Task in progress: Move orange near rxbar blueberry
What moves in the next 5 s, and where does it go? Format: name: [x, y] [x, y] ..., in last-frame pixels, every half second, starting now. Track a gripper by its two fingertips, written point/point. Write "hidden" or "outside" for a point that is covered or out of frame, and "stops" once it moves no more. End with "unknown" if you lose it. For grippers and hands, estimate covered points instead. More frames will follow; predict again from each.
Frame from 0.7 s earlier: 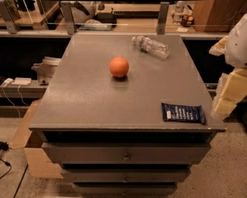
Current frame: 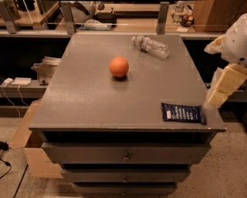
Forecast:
orange: [119, 67] [119, 67] [119, 67] [119, 67] [119, 67] [119, 67] [119, 67] [119, 67] [119, 68] [122, 68] [132, 63]
robot gripper with yellow fingers: [208, 107]/[206, 50] [190, 91]/[193, 43] [173, 76]/[181, 37] [164, 79]/[174, 41] [147, 79]/[156, 44] [132, 80]/[139, 45] [122, 82]/[129, 46] [115, 81]/[122, 49] [112, 77]/[116, 55] [114, 72]/[116, 57] [125, 67]/[125, 51]

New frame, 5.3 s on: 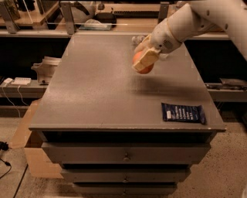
orange: [143, 63] [165, 75] [177, 83] [185, 89] [187, 92] [186, 93] [186, 93] [187, 93] [189, 91] [189, 93] [189, 93]
robot gripper with yellow fingers: [135, 68]/[135, 51] [156, 80]/[156, 64] [169, 88]/[168, 73] [176, 94]/[176, 79] [178, 97]/[177, 82] [177, 98]/[176, 83] [177, 98]/[176, 83] [179, 100]/[178, 80] [183, 104]/[182, 71] [185, 103]/[184, 69] [192, 99]/[193, 63]

